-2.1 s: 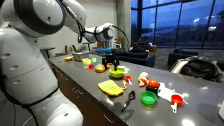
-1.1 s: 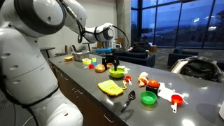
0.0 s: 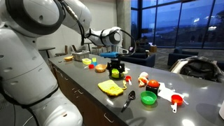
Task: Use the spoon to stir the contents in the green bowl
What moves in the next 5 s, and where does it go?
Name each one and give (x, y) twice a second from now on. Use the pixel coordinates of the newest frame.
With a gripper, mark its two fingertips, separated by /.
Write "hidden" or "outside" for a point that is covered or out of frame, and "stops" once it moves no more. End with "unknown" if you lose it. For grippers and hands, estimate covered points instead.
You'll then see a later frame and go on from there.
gripper: (120, 78)/(111, 76) (122, 79)/(113, 77) (122, 79)/(113, 77) (121, 81)/(112, 79) (123, 84)/(114, 81) (123, 84)/(114, 81) (124, 85)/(115, 82) (129, 88)/(120, 84) (132, 96)/(122, 92) (132, 97)/(122, 92) (131, 100)/(121, 95)

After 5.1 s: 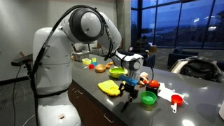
black spoon: (128, 101) (128, 101) (128, 101) (128, 101) (129, 101) (131, 102) (132, 103) (130, 101) (127, 98) (128, 94) (133, 91)
gripper: (131, 101)/(121, 96) (130, 105)/(120, 99) (129, 108)/(120, 101) (130, 108)/(120, 101) (130, 108)/(121, 102) (129, 107)/(126, 105) (129, 107)/(127, 105) (127, 106)/(125, 104) (125, 103)/(122, 102) (125, 99)/(123, 98) (130, 94)/(127, 94)

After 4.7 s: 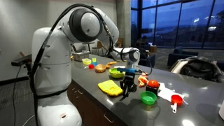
black spoon: (128, 92) (135, 90) (142, 93) (145, 96) (146, 96) (145, 95) (145, 94) (146, 94) (150, 96) (150, 98) (148, 96)
gripper: (126, 98)/(124, 97) (132, 93)/(129, 93) (139, 95)/(135, 95) (143, 98)/(140, 98) (145, 99)/(142, 99) (145, 99)/(142, 99) (144, 96)/(141, 96) (145, 95)/(142, 94) (149, 97)/(146, 97) (149, 99)/(146, 99) (147, 98)/(144, 98)

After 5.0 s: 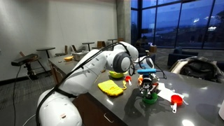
black spoon: (148, 96) (145, 94) (143, 92) (141, 87) (138, 87) (134, 89) (130, 90) stops
gripper: (147, 98)/(144, 98) (144, 95)/(141, 94) (142, 93)/(139, 93) (142, 89)/(139, 89) (138, 83)/(135, 83) (129, 82)/(126, 82) (129, 91)/(127, 90) (129, 96)/(126, 95) (128, 91)/(120, 89) (125, 86)/(116, 82) (123, 84)/(116, 81)

